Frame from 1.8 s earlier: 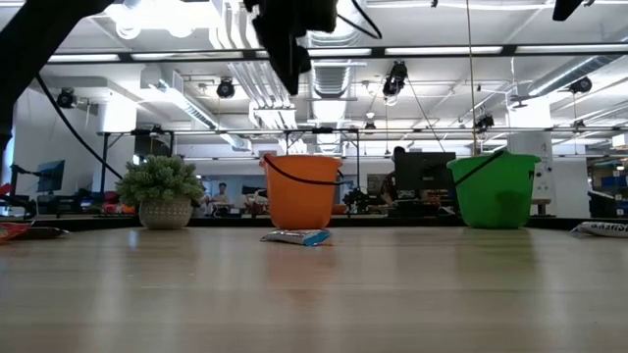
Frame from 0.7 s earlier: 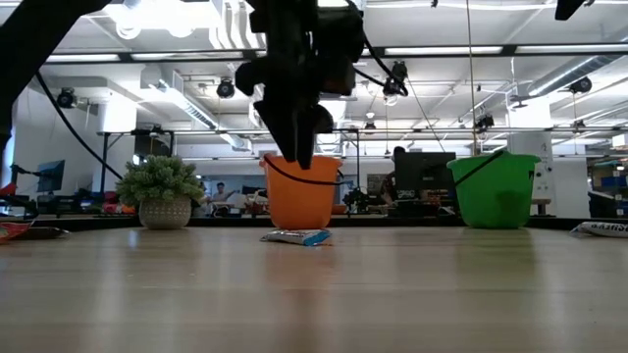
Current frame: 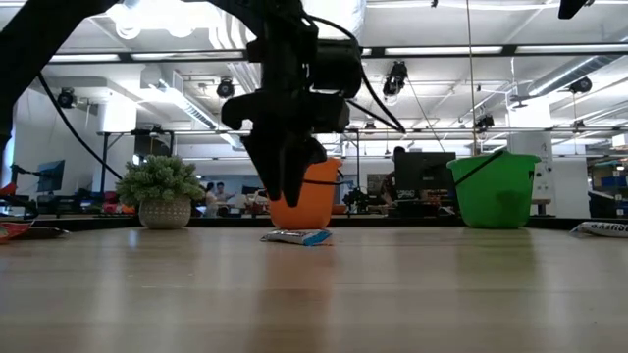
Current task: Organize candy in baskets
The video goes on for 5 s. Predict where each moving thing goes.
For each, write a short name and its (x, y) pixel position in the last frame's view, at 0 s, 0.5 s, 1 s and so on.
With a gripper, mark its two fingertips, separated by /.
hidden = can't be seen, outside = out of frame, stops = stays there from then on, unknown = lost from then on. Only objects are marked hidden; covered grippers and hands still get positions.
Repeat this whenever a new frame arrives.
blue and white candy bar: (296, 236) (296, 236) (297, 236) (300, 216) (305, 166) (311, 115) (309, 106) (305, 107) (305, 102) (300, 115) (297, 124)
robot's left gripper: (291, 204)/(276, 199) (297, 220)/(280, 215) (294, 244)/(276, 241) (285, 248)/(283, 247) (286, 204)/(285, 203) (306, 118)/(305, 118) (303, 102)/(303, 102) (306, 111)/(306, 111) (303, 99)/(303, 99) (299, 120)/(299, 120) (296, 124)/(296, 123)
robot's right gripper: outside/(563, 12) outside/(565, 12) outside/(570, 11) outside/(570, 10) outside outside/(521, 5) (451, 5)/(465, 19) (410, 30)/(426, 41) (416, 11)/(427, 24) (416, 7)/(425, 20) (417, 6)/(424, 19)

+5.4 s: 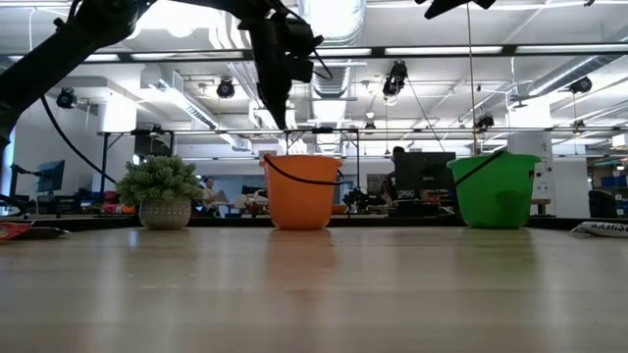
robot's left gripper: (283, 127)/(283, 125) (280, 124)/(282, 117) (273, 100)/(276, 93) (253, 69)/(256, 61) (196, 71)/(198, 60) (130, 95)/(130, 86) (85, 133)/(84, 126) (58, 151)/(55, 143) (47, 171)/(42, 167) (52, 189)/(48, 188) (62, 201)/(61, 201)
robot's right gripper: (417, 6)/(424, 19) (410, 19)/(416, 29) (411, 29)/(417, 38) (405, 27)/(411, 36) (403, 34)/(408, 42) (402, 33)/(409, 43) (400, 32)/(407, 41) (402, 32)/(408, 41) (401, 32)/(408, 42) stops

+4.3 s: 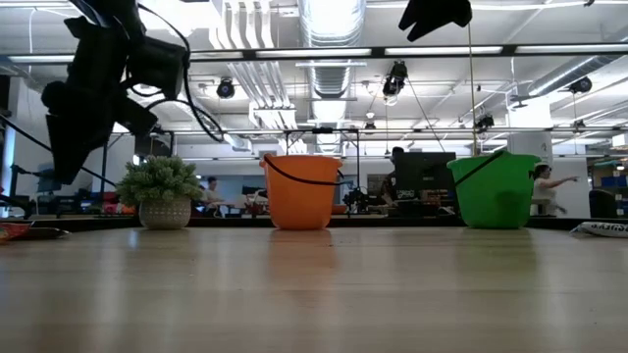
dark brown candy bar: (40, 232) (40, 232) (40, 232) (40, 232) (40, 232) (40, 232) (50, 223) (67, 208) (84, 192) (135, 155) (207, 102)
robot's left gripper: (63, 182)/(60, 180) (50, 198)/(47, 198) (58, 202)/(61, 202) (51, 203)/(56, 203) (47, 213)/(50, 215) (36, 222)/(39, 226) (29, 234)/(31, 239) (30, 239)/(31, 240) (74, 216)/(74, 216) (163, 144)/(163, 144) (223, 90)/(223, 90)
robot's right gripper: (401, 30)/(408, 41) (401, 27)/(408, 40) (401, 27)/(408, 40) (401, 27)/(408, 40) (400, 22)/(407, 37) (400, 22)/(407, 37) (401, 19)/(407, 35) (401, 18)/(407, 35) (400, 18)/(406, 35) (394, 13)/(401, 30) (391, 10)/(397, 27)

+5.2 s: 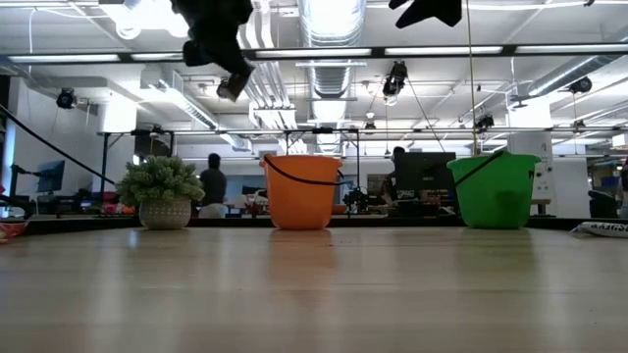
dark brown candy bar: (235, 81) (246, 49) (256, 17) (279, 1) (312, 0) (322, 1) (320, 2) (319, 2) hidden hidden hidden
robot's left gripper: (246, 77)/(246, 77) (297, 12)/(297, 12) outside outside outside outside outside outside outside outside outside
robot's right gripper: (391, 10)/(397, 27) (379, 2)/(384, 16) outside outside outside outside outside outside outside outside outside

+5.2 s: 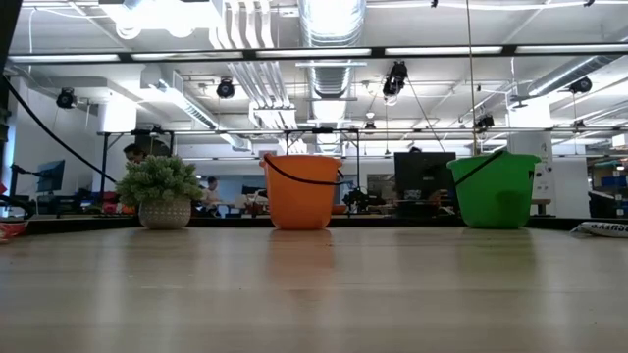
robot's left gripper: outside outside outside outside outside (245, 18)/outside (233, 48)/(243, 31) (217, 68)/(231, 54) (213, 61)/(231, 51) (162, 99)/(180, 100) (96, 127)/(115, 137)

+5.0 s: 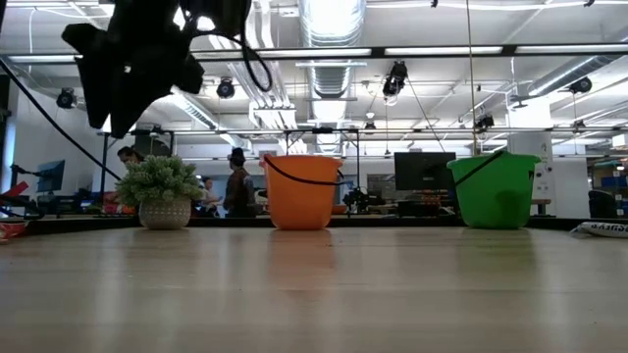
red candy packet: (8, 229) (8, 229) (8, 229) (8, 229) (8, 229) (6, 229) (4, 229) hidden (20, 227) (53, 194) (119, 128)
robot's left gripper: (96, 127)/(115, 137) (27, 146)/(53, 164) outside/(35, 192) outside outside/(3, 236) outside outside outside (36, 233)/(36, 233) (41, 197)/(41, 197) (116, 124)/(116, 124)

